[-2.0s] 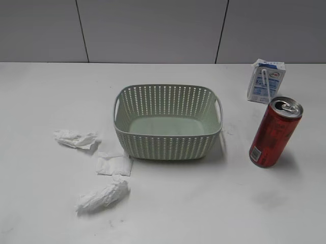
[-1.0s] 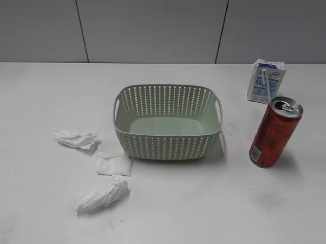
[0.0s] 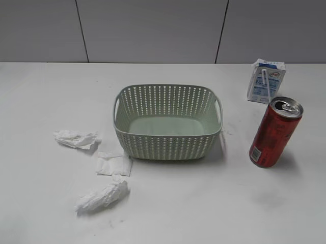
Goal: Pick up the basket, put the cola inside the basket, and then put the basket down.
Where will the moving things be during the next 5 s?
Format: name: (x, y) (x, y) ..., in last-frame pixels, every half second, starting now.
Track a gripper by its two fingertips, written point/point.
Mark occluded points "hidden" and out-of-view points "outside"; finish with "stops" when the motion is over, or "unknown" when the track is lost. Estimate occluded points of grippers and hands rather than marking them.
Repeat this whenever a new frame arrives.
green perforated plastic basket: (168, 122) (168, 122) (168, 122) (168, 122) (166, 127) (165, 115) (160, 119) (159, 113) (162, 119) stops
robot's left gripper: outside outside (80, 70)/(109, 76) (106, 110)/(131, 116) (119, 124)/(122, 125) (120, 118)/(120, 118) (112, 122)/(112, 122) (111, 116)/(111, 116) (114, 120)/(114, 120) stops
robot's right gripper: outside outside outside outside outside outside outside outside (281, 89)/(318, 85) (267, 100)/(303, 98) (262, 119)/(296, 116)

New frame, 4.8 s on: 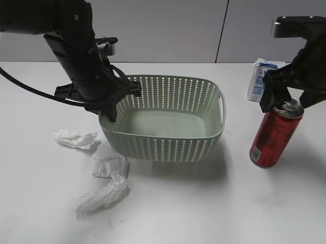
green perforated plastic basket: (162, 118) (163, 118) (163, 117) (163, 117) (164, 117) (164, 117) (162, 120) (163, 123) (169, 118) (173, 123) (176, 128)
red cola can: (276, 132) (279, 131) (283, 131) (249, 118) (216, 104) (194, 105) (190, 108) (191, 110) (194, 105) (196, 109) (197, 116)
robot's left gripper: (115, 118)/(115, 118) (115, 118)/(115, 118) (115, 118)/(115, 118) (116, 118)/(116, 118) (116, 118)/(116, 118) (116, 118)/(116, 118) (115, 120)/(115, 120) (115, 124)/(115, 124) (122, 119)/(122, 119) (128, 133)/(128, 133) (125, 130)/(138, 128)
robot's right gripper: (265, 109)/(301, 107) (265, 123)/(293, 120) (273, 116)/(300, 114) (275, 17)/(303, 22) (191, 57)/(218, 48) (181, 95)/(203, 83) (175, 72)/(205, 59) (258, 11)/(291, 7) outside outside outside

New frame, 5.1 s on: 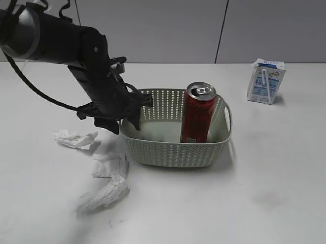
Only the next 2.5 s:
robot's left gripper: (122, 131)/(141, 128) (86, 90)/(117, 85) outside outside outside outside

